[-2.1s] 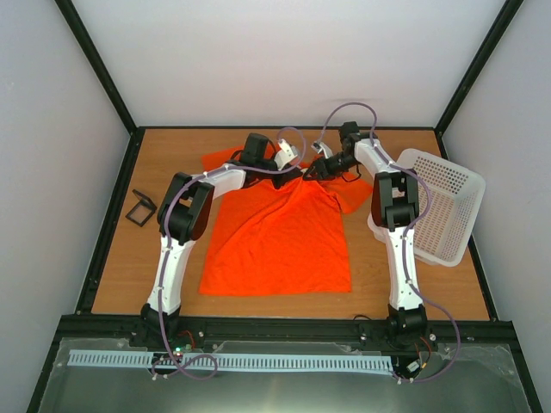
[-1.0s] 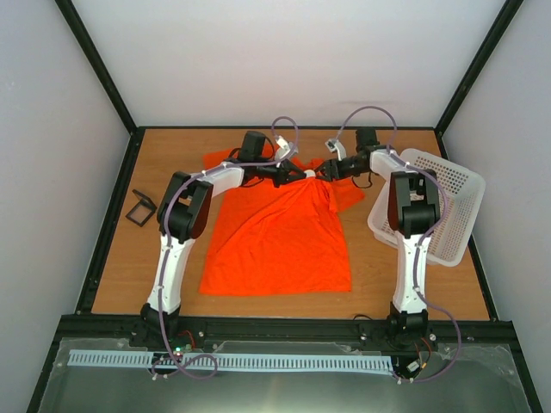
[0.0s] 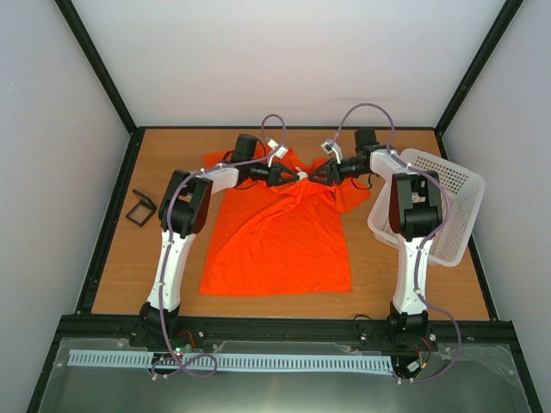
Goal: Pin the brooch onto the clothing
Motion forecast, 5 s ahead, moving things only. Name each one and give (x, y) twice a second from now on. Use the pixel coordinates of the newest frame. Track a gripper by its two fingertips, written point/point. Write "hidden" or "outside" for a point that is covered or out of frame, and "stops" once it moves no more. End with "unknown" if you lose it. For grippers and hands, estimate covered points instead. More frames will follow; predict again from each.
robot's right gripper: (309, 179)/(313, 174) (307, 181)/(311, 177) (303, 183)/(306, 181) (302, 183)/(306, 181) (302, 184)/(304, 182) (301, 183)/(305, 183) (300, 181)/(304, 182) (298, 183)/(302, 185) (299, 180)/(304, 183) (301, 180)/(308, 183) (309, 183)/(317, 184)

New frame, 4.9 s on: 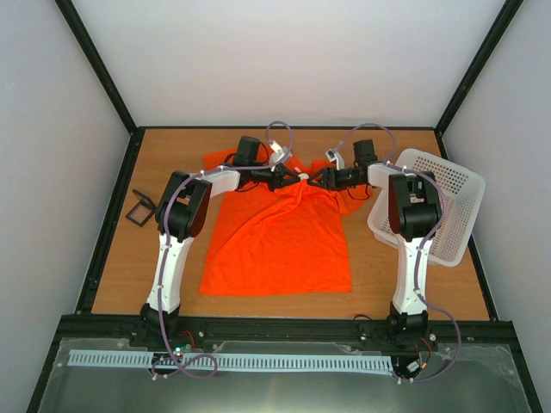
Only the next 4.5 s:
round gold brooch: (303, 176) (301, 181) (304, 188) (305, 193) (301, 186) (301, 177) (300, 177) (301, 182) stops
orange T-shirt: (278, 222) (278, 222) (279, 221) (279, 221) (278, 217) (277, 211) (277, 211) (277, 215) stops
robot's left gripper: (299, 180)/(300, 180) (300, 188)/(301, 191) (296, 183)/(302, 194) (275, 151)/(281, 153) (234, 152)/(241, 150) (219, 149)/(228, 145) (247, 208)/(258, 205) (232, 260)/(244, 252) (194, 183)/(217, 176) (58, 142)/(94, 143)
robot's right gripper: (307, 182)/(315, 184) (324, 165)/(344, 166) (329, 161)/(353, 167) (324, 181)/(348, 189) (329, 175)/(353, 183) (332, 160)/(356, 166) (305, 182)/(329, 187) (317, 240)/(342, 244) (347, 182)/(379, 179) (447, 169)/(491, 171)

